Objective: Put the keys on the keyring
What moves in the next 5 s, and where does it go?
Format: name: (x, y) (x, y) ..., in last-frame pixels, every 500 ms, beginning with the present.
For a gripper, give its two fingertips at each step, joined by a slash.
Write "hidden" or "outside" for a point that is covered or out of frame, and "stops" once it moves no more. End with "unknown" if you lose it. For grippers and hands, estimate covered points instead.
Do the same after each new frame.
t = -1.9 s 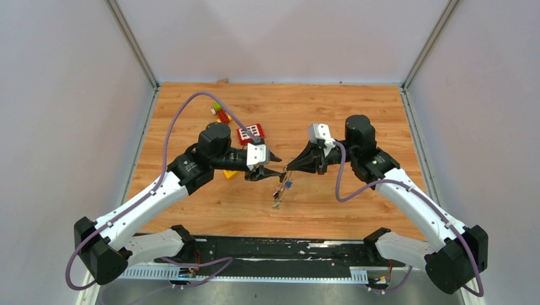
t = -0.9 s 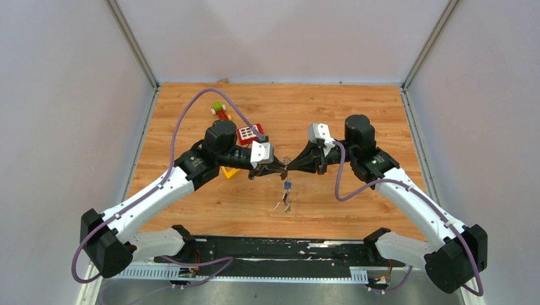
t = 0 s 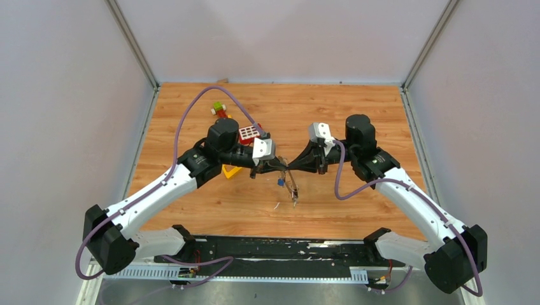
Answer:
large metal keyring with keys: (289, 180) (283, 174) (281, 179) (278, 180) (279, 182) (281, 183) (282, 183) (284, 182) (287, 179) stops
robot's left gripper: (287, 169)/(287, 169) (279, 161)/(279, 161) (278, 163)/(278, 163) (277, 165)/(277, 165) (282, 167)/(282, 167) (283, 167)/(283, 167) (283, 167)/(283, 167) (283, 168)/(283, 168) (276, 159)/(277, 170) (281, 161)/(281, 172) (287, 162)/(286, 170)

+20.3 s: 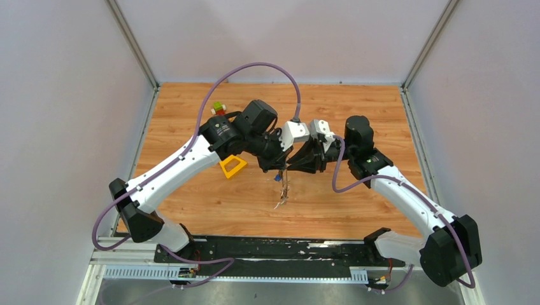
robot's left gripper: (285, 169)/(285, 169) (286, 169)/(286, 169) (281, 166)/(282, 172) (281, 158)/(282, 169) (287, 160)/(287, 168) (285, 167)/(285, 169) (286, 170)/(286, 170) (287, 166)/(287, 171) stops

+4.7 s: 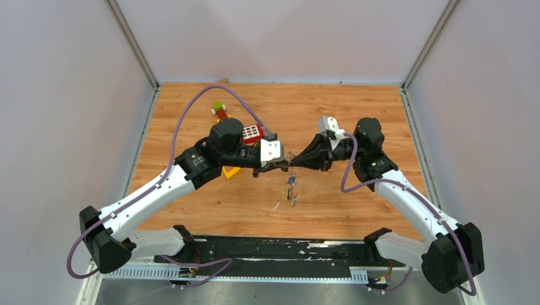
robot's left gripper: (289, 165)/(289, 165) (289, 165)/(289, 165) (289, 165)/(289, 165) (283, 167)/(283, 167) (285, 163)/(285, 163) (283, 166)/(283, 166) (284, 168)/(284, 168) (285, 169)/(285, 169) (283, 168)/(284, 173) (278, 166)/(279, 174) (284, 168)/(284, 168)

